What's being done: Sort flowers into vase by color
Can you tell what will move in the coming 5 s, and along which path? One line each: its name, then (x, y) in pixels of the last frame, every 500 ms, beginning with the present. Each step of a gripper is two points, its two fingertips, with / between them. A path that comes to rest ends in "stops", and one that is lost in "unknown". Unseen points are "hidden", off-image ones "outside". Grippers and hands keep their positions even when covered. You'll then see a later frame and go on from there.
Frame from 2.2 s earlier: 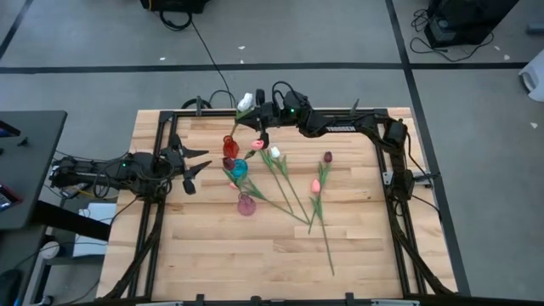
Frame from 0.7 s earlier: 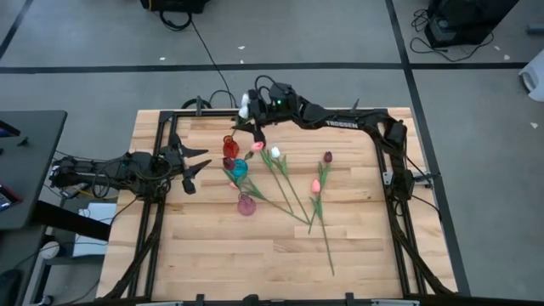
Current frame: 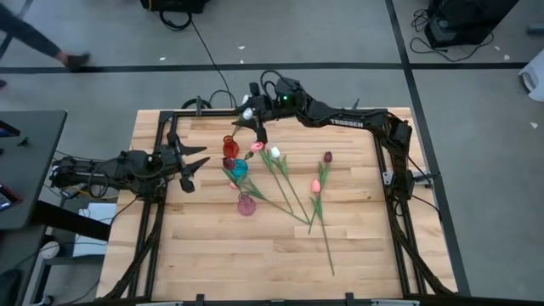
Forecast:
pink tulip: (321, 220) (321, 220) (321, 220) (321, 220) (321, 220) (321, 220) (321, 220) (321, 220) (321, 220) (318, 216) (310, 206)
robot's left gripper: (207, 148)/(210, 158) (207, 148)/(210, 158) (207, 148)/(210, 157) (208, 151)/(211, 161) (211, 159)/(212, 169) (212, 161)/(214, 171) (216, 169)/(216, 178) (217, 174)/(216, 184) (217, 174)/(216, 184) (217, 173)/(216, 183) (214, 177)/(212, 187)
robot's right gripper: (232, 124)/(231, 113) (237, 128)/(235, 113) (243, 120)/(240, 98) (273, 118)/(275, 101) (288, 141)/(294, 130) (304, 171)/(313, 164) (315, 188)/(325, 183) (312, 216)/(322, 213) (318, 226)/(328, 223) (320, 223)/(324, 222) (319, 215)/(319, 215)

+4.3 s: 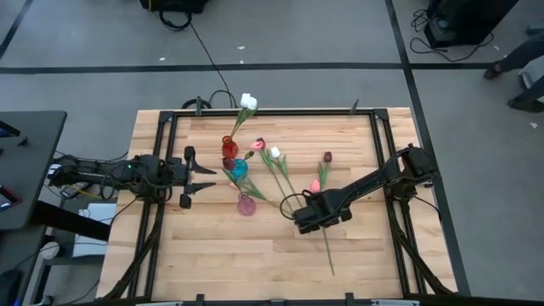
pink tulip: (321, 220) (313, 210) (306, 200) (294, 185) (281, 167) (278, 155) (277, 145) (275, 147) (274, 150) (268, 152) (262, 155)
dark purple tulip: (320, 186) (315, 183) (309, 179) stops
robot's left gripper: (217, 174)/(216, 183) (217, 174)/(216, 184) (206, 175)/(205, 185) (197, 172)/(196, 183) (198, 171)/(196, 182) stops
robot's right gripper: (318, 224)/(326, 222) (321, 222)/(322, 221) (310, 208)/(310, 208) (297, 184)/(297, 184) (282, 174)/(282, 174) (280, 163)/(281, 163) (283, 155)/(283, 155) (287, 146)/(287, 145) (274, 158)/(274, 157) (268, 162)/(268, 161) (255, 159)/(256, 158)

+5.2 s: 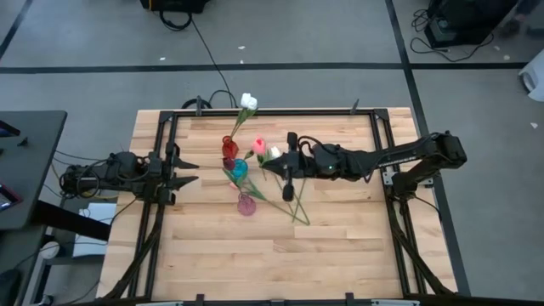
pink tulip: (261, 156) (273, 150) (276, 151) (277, 151) (271, 151) (251, 154) (256, 128) (258, 100) (245, 91) (237, 95) (230, 100)
robot's left gripper: (199, 168)/(198, 178) (199, 165)/(199, 174) (198, 162)/(199, 172) (198, 161)/(199, 171) (197, 158)/(198, 168) (197, 157)/(198, 167) (198, 150)/(200, 159) (198, 137)/(201, 148) (209, 133)/(211, 144) (225, 129)/(227, 139) (233, 119)/(236, 130)
robot's right gripper: (260, 164)/(260, 163) (276, 159)/(276, 159) (272, 160)/(272, 159) (272, 158)/(272, 157) (266, 154)/(266, 153) (248, 157)/(248, 156) (257, 144)/(258, 144) (255, 119)/(255, 118) (236, 110)/(236, 110) (231, 112)/(231, 111) (227, 115)/(227, 114)

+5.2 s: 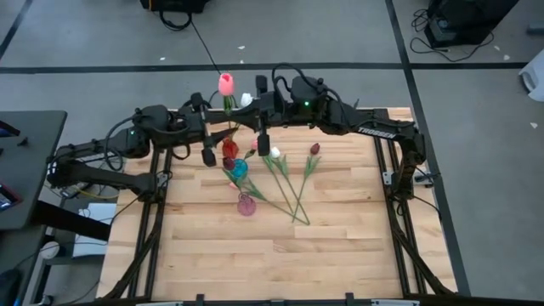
pink tulip: (228, 102) (207, 103) (192, 107) (185, 116) (182, 123) (191, 124) (207, 125) (220, 131) (233, 139) (240, 146) (246, 151)
robot's left gripper: (235, 118)/(237, 128) (235, 125)/(236, 125) (205, 122)/(205, 123) (199, 133)/(199, 134) (202, 135)/(202, 136) (213, 136)/(213, 137) (226, 144)/(226, 145) (235, 148)/(235, 148) (241, 155)/(241, 157) (238, 149)/(239, 159) (230, 141)/(231, 152)
robot's right gripper: (227, 117)/(227, 116) (229, 120)/(229, 117) (243, 129)/(242, 118) (252, 131)/(253, 121) (277, 135)/(278, 125) (294, 144)/(296, 136) (297, 149)/(299, 140) (297, 148)/(299, 140) (297, 148)/(299, 140) (297, 148)/(299, 140) (297, 157)/(301, 145)

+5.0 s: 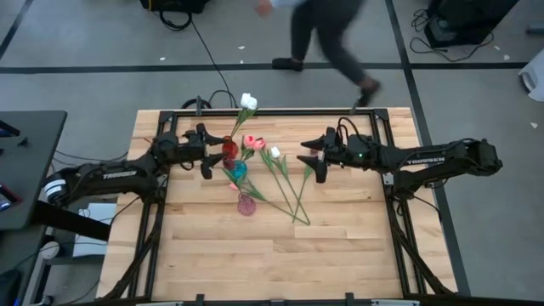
dark purple tulip: (307, 177) (307, 177) (307, 177) (307, 177) (307, 177) (306, 177) (306, 178) (299, 176) (290, 172) (280, 168) (262, 170)
robot's left gripper: (230, 141)/(231, 152) (222, 137)/(225, 149) (221, 142)/(224, 155) (217, 149)/(219, 163) (216, 147)/(219, 160) (216, 147)/(219, 161) (216, 148)/(219, 161) (217, 151)/(219, 165) (209, 151)/(211, 165) (211, 159)/(209, 173) (211, 160)/(209, 174)
robot's right gripper: (297, 157)/(301, 145) (293, 171)/(299, 161) (288, 171)/(296, 163) (291, 169)/(301, 164) (303, 185)/(314, 182) (300, 182)/(309, 180) (303, 181)/(306, 180) (299, 173)/(299, 173) (292, 177)/(292, 176) (288, 174)/(288, 174) (263, 180)/(263, 179)

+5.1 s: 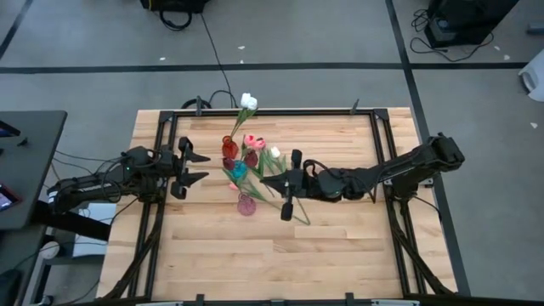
dark purple tulip: (258, 171) (256, 175) (252, 180) (249, 183) (242, 182) (239, 179) (238, 177) stops
robot's right gripper: (261, 180)/(261, 179) (255, 184)/(255, 183) (252, 185)/(252, 185) (242, 189)/(242, 189) (241, 187)/(241, 187) (240, 184)/(240, 183) (241, 185)/(242, 178) (252, 189)/(255, 174) (275, 180)/(282, 169) (283, 177)/(291, 168) (287, 182)/(294, 175)

